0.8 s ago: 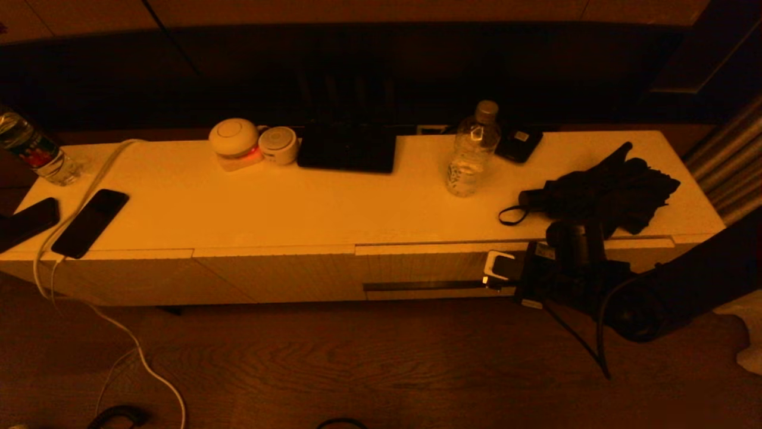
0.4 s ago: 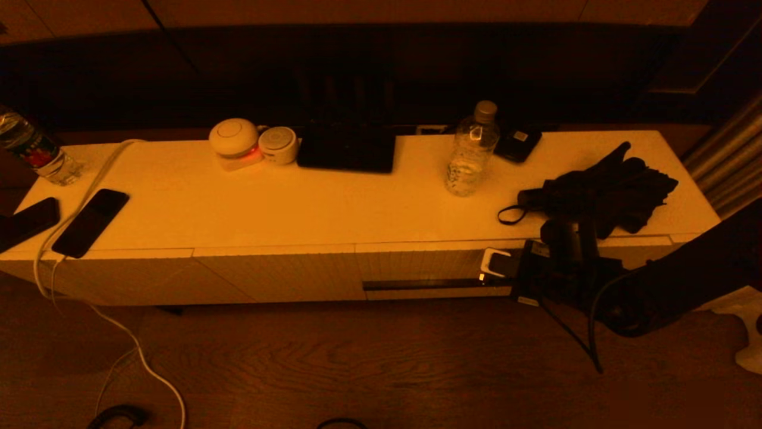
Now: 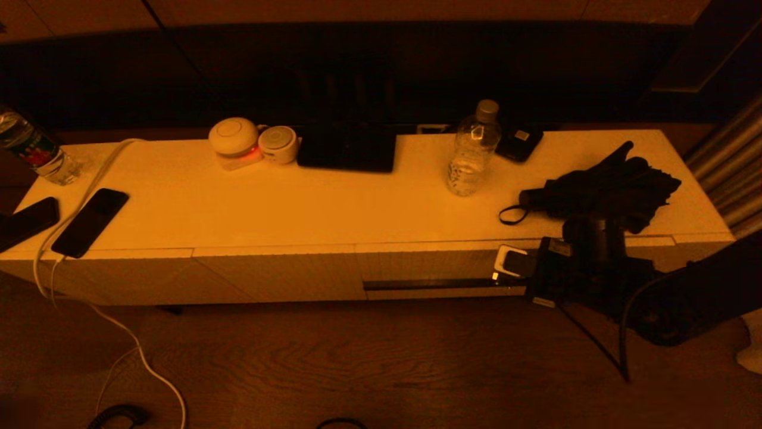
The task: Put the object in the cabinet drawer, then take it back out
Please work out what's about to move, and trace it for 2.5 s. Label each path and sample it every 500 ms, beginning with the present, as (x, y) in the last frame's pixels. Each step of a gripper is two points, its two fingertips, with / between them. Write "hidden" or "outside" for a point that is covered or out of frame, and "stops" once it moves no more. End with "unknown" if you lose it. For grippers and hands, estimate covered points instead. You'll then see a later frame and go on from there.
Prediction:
robot's right gripper: (518, 261)/(519, 260) (611, 249)/(612, 248) outside outside outside outside

